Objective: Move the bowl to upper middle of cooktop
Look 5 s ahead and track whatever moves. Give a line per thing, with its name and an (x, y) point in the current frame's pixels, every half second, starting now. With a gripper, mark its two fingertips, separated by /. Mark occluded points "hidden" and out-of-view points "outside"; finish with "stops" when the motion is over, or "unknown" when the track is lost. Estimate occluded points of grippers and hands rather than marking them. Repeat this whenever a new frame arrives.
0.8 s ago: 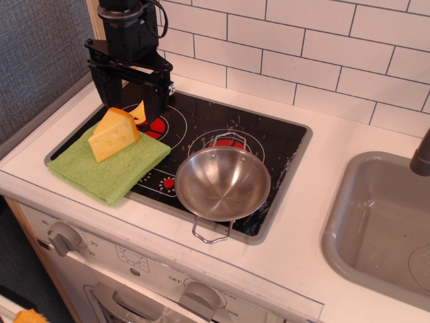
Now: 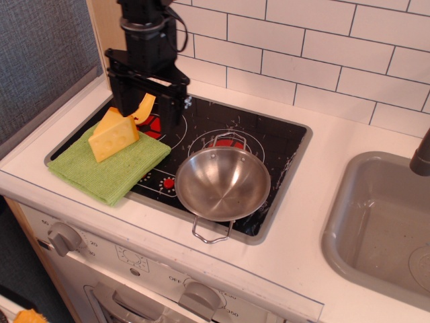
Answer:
steel bowl with two handles: (222, 184) (222, 184) (222, 184) (222, 184) (224, 178) (229, 161) (234, 145) (224, 131) (213, 117) (212, 114) (215, 116)
black robot gripper: (128, 116)/(169, 131) (193, 145)/(234, 168) (259, 174)/(299, 205) (248, 193)/(294, 223) (246, 198)/(288, 223) (256, 181)/(281, 195) (265, 164)/(273, 168) (250, 146)/(258, 150) (235, 129)/(243, 132) (224, 119)/(244, 126) (214, 113)/(251, 128)

